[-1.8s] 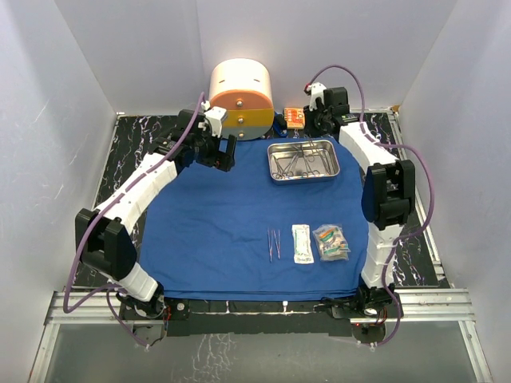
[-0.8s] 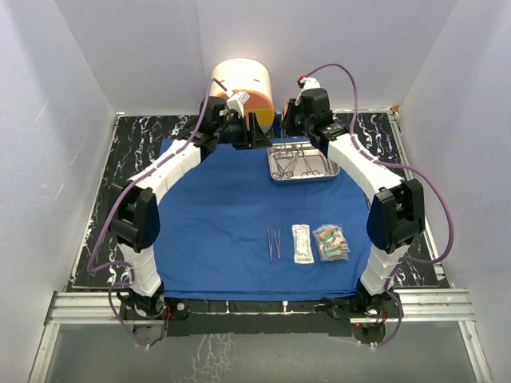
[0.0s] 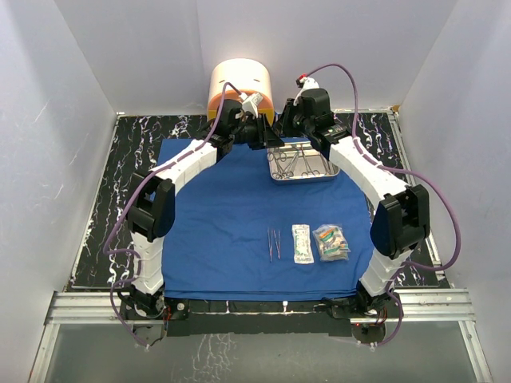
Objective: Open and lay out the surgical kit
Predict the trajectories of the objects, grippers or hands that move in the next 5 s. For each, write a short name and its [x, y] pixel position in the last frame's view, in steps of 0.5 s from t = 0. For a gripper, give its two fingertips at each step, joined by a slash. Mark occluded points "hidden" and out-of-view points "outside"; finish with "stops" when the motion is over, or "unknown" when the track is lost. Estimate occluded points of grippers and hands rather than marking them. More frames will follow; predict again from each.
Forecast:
steel ring-handled forceps: [277, 143] [276, 144] [272, 157] [260, 192] [249, 227] [246, 239] [248, 237] [247, 238] [244, 240] [240, 241] [238, 242]
robot's left gripper: [281, 144]/[284, 143] [279, 142]/[284, 141] [280, 145]/[282, 144] [264, 182]/[265, 181] [251, 236]/[252, 235] [251, 237]/[252, 237] [253, 235]/[254, 235] [252, 236]/[253, 235] [249, 237]/[250, 237] [244, 238]/[245, 238] [242, 238]/[244, 237]
robot's right gripper: [276, 125]/[279, 125] [276, 127]/[279, 127] [274, 130]/[277, 130] [282, 128]/[302, 121] [305, 165]/[324, 158] stops

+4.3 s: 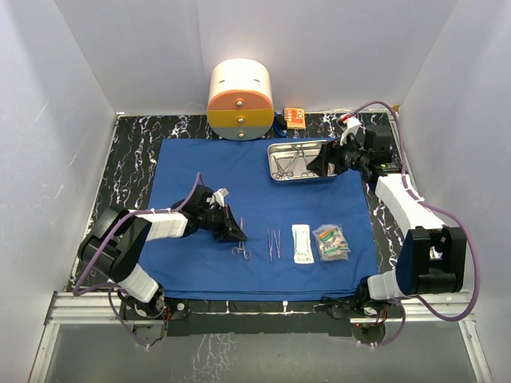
robot's left gripper: [246, 239]/[247, 238] [243, 238]/[244, 238] [241, 240]/[243, 239] [239, 240]/[245, 237] [233, 242]/[242, 236] [217, 217]/[234, 213] [217, 172]/[237, 177] [222, 173]/[241, 179] [226, 174]/[244, 179] [226, 174]/[245, 179] [222, 172]/[243, 178]
robot's right gripper: [307, 165]/[325, 158] [307, 166]/[324, 158] [307, 166]/[324, 158] [306, 166]/[323, 159] [306, 167]/[323, 160] [314, 153]/[333, 147] [305, 155]/[321, 150] [313, 155]/[323, 151] [316, 153]/[322, 151] [317, 153]/[321, 152] [315, 154]/[317, 154]

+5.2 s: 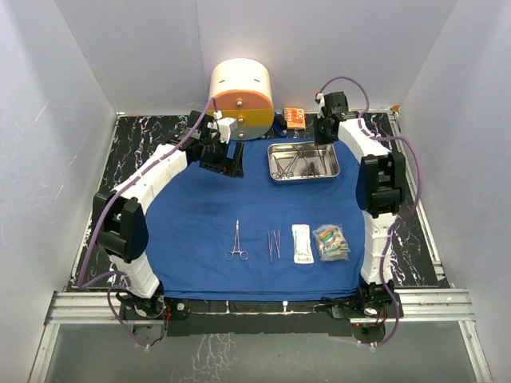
long steel tweezers: [321, 156] [304, 153] [287, 150] [278, 149] [275, 151] [274, 152] [270, 166] [267, 188] [265, 212] [262, 235] [262, 238]
robot's left gripper: [222, 169]/[243, 176] [248, 150]/[265, 152] [270, 151]/[280, 149] [274, 147]/[281, 145] [274, 147]/[280, 146] [275, 148]/[278, 148] [273, 165]/[276, 164] [265, 189]/[267, 187] [265, 233]/[268, 232] [264, 235]/[266, 234] [263, 238]/[265, 237]
robot's right gripper: [315, 144]/[317, 144] [296, 116]/[298, 116] [275, 130]/[276, 130] [273, 128]/[275, 128] [270, 129]/[272, 130] [270, 131]/[271, 131] [266, 129]/[276, 129] [285, 135]/[296, 132] [307, 151]/[317, 148] stops

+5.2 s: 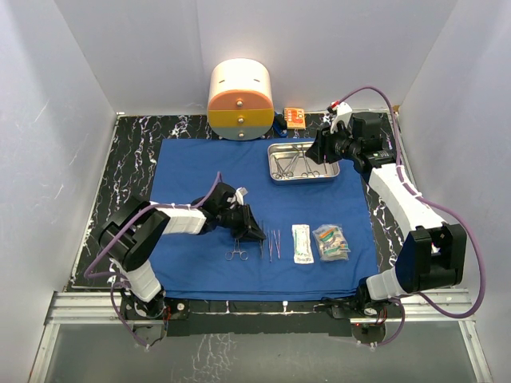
robot's left gripper: [264, 239]/[266, 237] [265, 239]/[267, 238] [263, 241]/[267, 239] [262, 242]/[267, 239] [261, 243]/[266, 240] [258, 244]/[265, 240] [255, 240]/[264, 236] [246, 212]/[258, 209] [228, 161]/[249, 167] [212, 156]/[235, 165] [219, 160]/[240, 168]

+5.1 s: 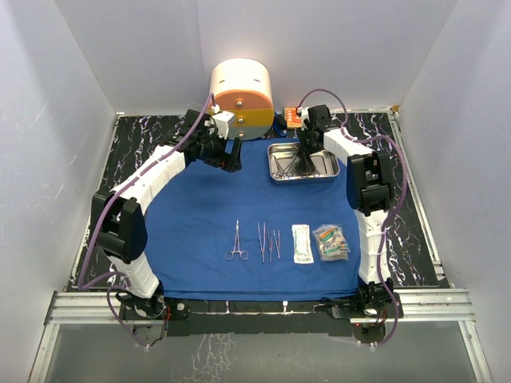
steel ring-handled forceps: [307, 164] [313, 162] [313, 155] [302, 134] [288, 129] [277, 134] [276, 136] [273, 146] [262, 175] [251, 207] [238, 227]
robot's left gripper: [219, 159]/[241, 167] [216, 159]/[239, 168] [216, 157]/[240, 164] [234, 150]/[254, 151] [270, 138]/[281, 137] [276, 131]/[282, 130] [279, 133]/[280, 133] [279, 135]/[280, 135] [268, 162]/[269, 162] [259, 213]/[259, 213] [242, 235]/[243, 235]
robot's right gripper: [304, 154]/[308, 152] [309, 152]/[310, 152] [310, 139]/[311, 138] [307, 111]/[309, 111] [282, 108]/[284, 108] [275, 116]/[277, 116] [275, 116]/[277, 116] [274, 117]/[276, 117] [283, 114]/[293, 113] [297, 144]/[307, 141] [309, 138]/[319, 134]

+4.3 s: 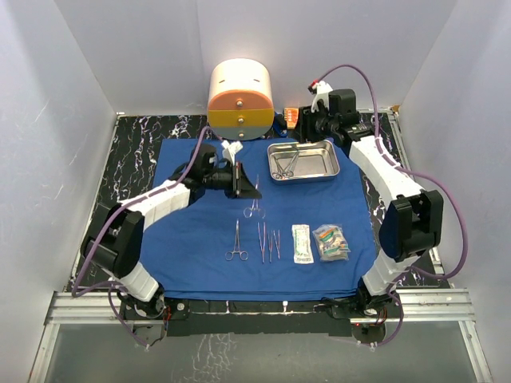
steel ring-handled forceps: [255, 200] [242, 220] [229, 239] [230, 242] [236, 236] [236, 238] [236, 239] stops
robot's left gripper: [261, 196]/[262, 195] [250, 227]/[251, 227] [230, 240]/[231, 240] [235, 237]/[236, 237] [241, 232]/[242, 232] [241, 236]/[242, 235] [240, 237]/[242, 236] [239, 238]/[242, 236] stops
robot's right gripper: [292, 134]/[301, 132] [308, 139]/[318, 136] [309, 141]/[319, 138] [307, 143]/[317, 141] [307, 144]/[316, 141] [306, 144]/[316, 141] [306, 144]/[316, 141] stops

